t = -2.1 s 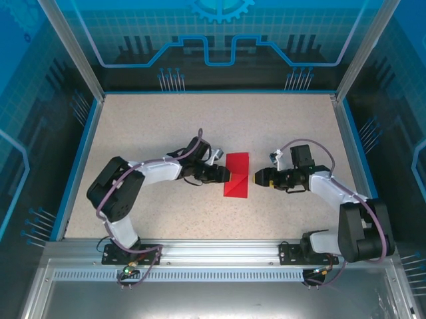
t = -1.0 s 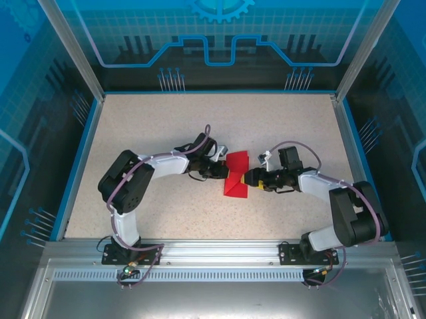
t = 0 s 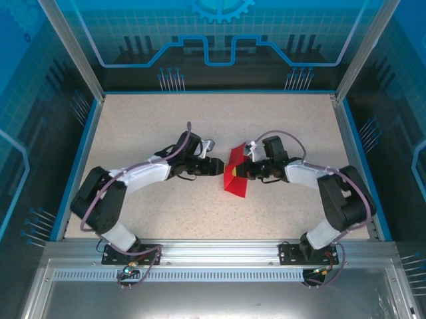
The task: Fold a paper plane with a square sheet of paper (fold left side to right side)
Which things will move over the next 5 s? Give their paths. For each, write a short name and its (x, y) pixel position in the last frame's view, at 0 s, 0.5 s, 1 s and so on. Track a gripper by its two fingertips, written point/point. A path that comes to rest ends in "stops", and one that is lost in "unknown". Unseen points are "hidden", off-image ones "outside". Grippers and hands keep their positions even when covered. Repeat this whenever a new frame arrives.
red folded paper: (236, 170) (235, 146) (234, 140) (233, 138) (220, 147) (204, 159) (207, 170) (219, 179) (226, 178) stops
robot's left gripper: (214, 170)/(223, 170) (219, 150)/(226, 147) (224, 153)/(229, 151) (226, 150)/(228, 149) (223, 155)/(224, 155) (201, 169)/(201, 169) (208, 179)/(208, 179) (225, 185)/(227, 186) (230, 185)/(240, 187) (213, 174)/(224, 172) (215, 182)/(224, 179)
robot's right gripper: (234, 173)/(234, 173) (235, 152)/(235, 152) (232, 151)/(232, 151) (233, 151)/(233, 150) (237, 152)/(241, 151) (284, 159)/(305, 163) (292, 164)/(316, 169) (288, 166)/(311, 171) (278, 169)/(297, 174) (250, 177)/(266, 178) (240, 177)/(257, 175)

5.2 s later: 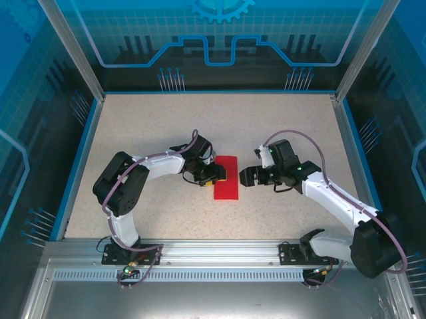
robot's left gripper: (215, 183)/(224, 180) (211, 185)/(221, 181) (216, 183)/(220, 181) (218, 183)/(218, 182) (218, 183)/(218, 183) (218, 184)/(219, 183) (210, 178)/(216, 176) (222, 170)/(224, 169) (224, 174)/(225, 173) stops
robot's right gripper: (241, 178)/(258, 176) (241, 181)/(258, 177) (235, 188)/(252, 180) (222, 209)/(233, 190) (213, 203)/(219, 189) (218, 195)/(218, 195) (219, 199)/(219, 199) (217, 197)/(217, 197) (220, 193)/(220, 193) (226, 188)/(226, 188) (230, 185)/(230, 185)

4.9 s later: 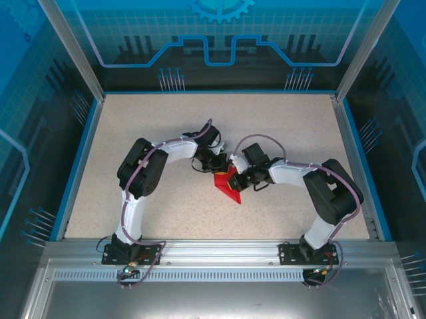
robot's left gripper: (226, 174)/(227, 174) (226, 174)/(227, 174) (227, 174)/(227, 174) (227, 174)/(227, 174) (227, 174)/(227, 174) (227, 174)/(227, 174) (227, 174)/(227, 174) (224, 174)/(227, 174) (223, 182)/(224, 181) (226, 185)/(227, 185) (225, 188)/(226, 188)

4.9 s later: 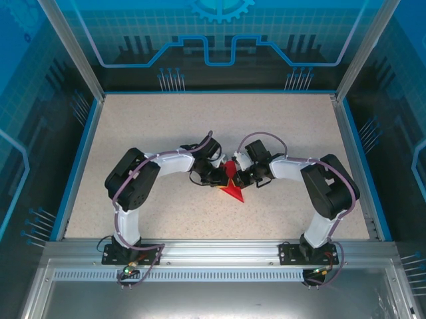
robot's left gripper: (226, 187)/(227, 187) (224, 189)/(225, 189) (224, 189)/(225, 189) (224, 189)/(225, 189) (224, 189)/(225, 189) (224, 189)/(225, 189) (224, 189)/(225, 189) (225, 189)/(225, 189) (225, 187)/(227, 187) (233, 194)/(234, 194) (232, 196)/(233, 196)
robot's right gripper: (234, 183)/(234, 183) (234, 183)/(235, 183) (235, 174)/(241, 172) (233, 196)/(237, 195) (235, 199)/(239, 198) (239, 201)/(242, 201) (245, 198)/(245, 198) (239, 201)/(239, 201) stops

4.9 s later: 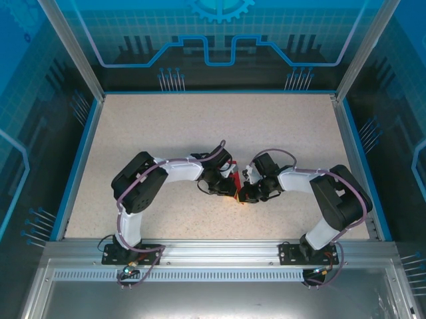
robot's left gripper: (233, 196)/(234, 197) (231, 195)/(232, 195) (220, 185)/(221, 185) (217, 174)/(218, 174) (230, 189)/(231, 190) (230, 188)/(231, 188) (230, 188)/(231, 188) (221, 168)/(228, 168) (211, 181)/(221, 179) (215, 184)/(223, 181) (217, 183)/(223, 181)
robot's right gripper: (239, 201)/(239, 201) (240, 201)/(240, 201) (240, 201)/(240, 201) (240, 201)/(240, 201) (240, 201)/(240, 201) (243, 201)/(243, 201) (252, 206)/(252, 206) (245, 192)/(255, 191) (237, 183)/(247, 181) (240, 182)/(251, 178) (234, 193)/(245, 186)

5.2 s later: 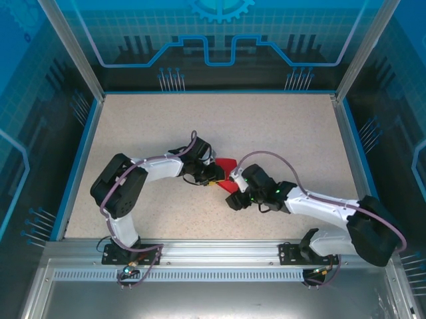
robot's left gripper: (218, 182)/(223, 180) (220, 180)/(226, 177) (221, 179)/(226, 177) (217, 180)/(225, 177) (211, 172)/(221, 167) (216, 181)/(222, 178) (222, 182)/(227, 180) stops
robot's right gripper: (229, 199)/(239, 189) (228, 196)/(238, 187) (231, 192)/(237, 186) (234, 190)/(234, 189) (233, 193)/(233, 193) (233, 192)/(233, 192) (234, 193)/(234, 193) (234, 194)/(235, 193) (235, 187)/(239, 187) (232, 185)/(234, 186) (237, 184)/(237, 184)

